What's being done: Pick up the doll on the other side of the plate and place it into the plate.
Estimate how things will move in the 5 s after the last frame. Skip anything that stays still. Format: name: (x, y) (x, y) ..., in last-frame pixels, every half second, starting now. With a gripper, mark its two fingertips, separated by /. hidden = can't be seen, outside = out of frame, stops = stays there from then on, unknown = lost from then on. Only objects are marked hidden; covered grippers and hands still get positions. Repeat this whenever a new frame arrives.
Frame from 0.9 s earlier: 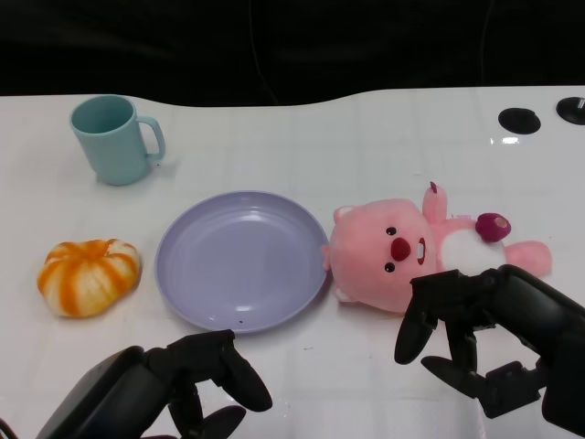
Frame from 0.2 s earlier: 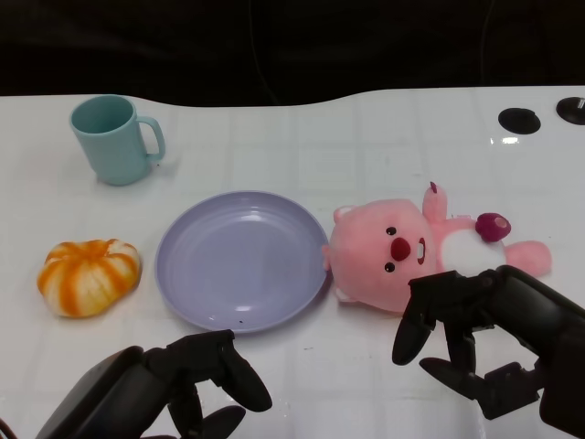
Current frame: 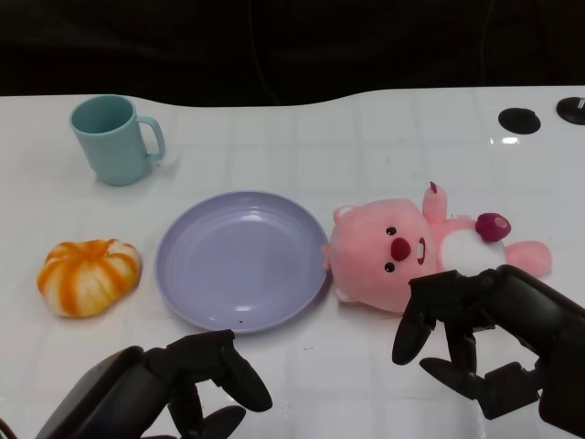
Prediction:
pink plush doll: (426, 254) (426, 254) (426, 254) (426, 254) (426, 254) (426, 252) (425, 240) (423, 230) (422, 229) (423, 228) (430, 232)
left gripper: (243, 411)/(268, 406) (243, 411)/(268, 406) (243, 411)/(268, 406) (245, 412)/(268, 406) (246, 413)/(269, 405) (248, 415)/(270, 406) (249, 420)/(270, 412) (250, 424)/(271, 416) (250, 429)/(271, 419) (250, 426)/(271, 418) (246, 422)/(267, 413)
right gripper: (421, 361)/(398, 362) (420, 359)/(396, 357) (429, 329)/(403, 254) (433, 318)/(414, 242) (437, 307)/(424, 230) (436, 291)/(429, 217) (418, 259)/(413, 202) (414, 249)/(408, 185) (414, 245)/(403, 183) (416, 238)/(406, 182) (428, 229)/(420, 197)

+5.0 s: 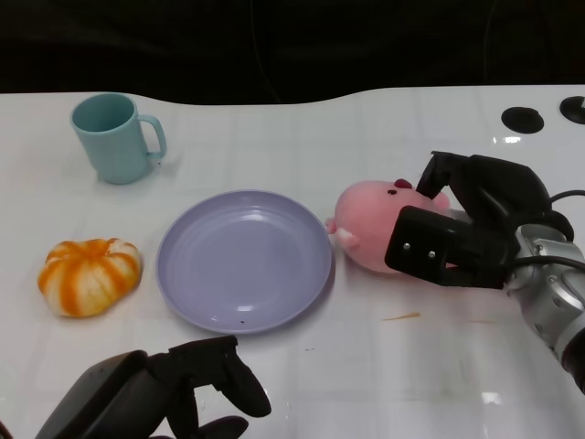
pink plush doll: (430, 232) (439, 230) (413, 204) (357, 223) (312, 238) stops
left gripper: (246, 422)/(267, 413) (246, 420)/(267, 412) (247, 419)/(268, 411) (255, 424)/(276, 416) (263, 429)/(284, 421) (263, 428)/(284, 420) (266, 427)/(287, 419) (271, 422)/(292, 414) (262, 417)/(282, 409) (252, 418)/(273, 409) (246, 423)/(267, 414)
right gripper: (428, 229)/(420, 197) (442, 222)/(437, 200) (433, 196)/(424, 171) (364, 188)/(352, 164) (303, 185)/(288, 162) (279, 199)/(263, 176) (292, 204)/(270, 185) (357, 235)/(331, 223) (407, 311)/(385, 312) (435, 363)/(415, 374) (431, 374)/(412, 385)

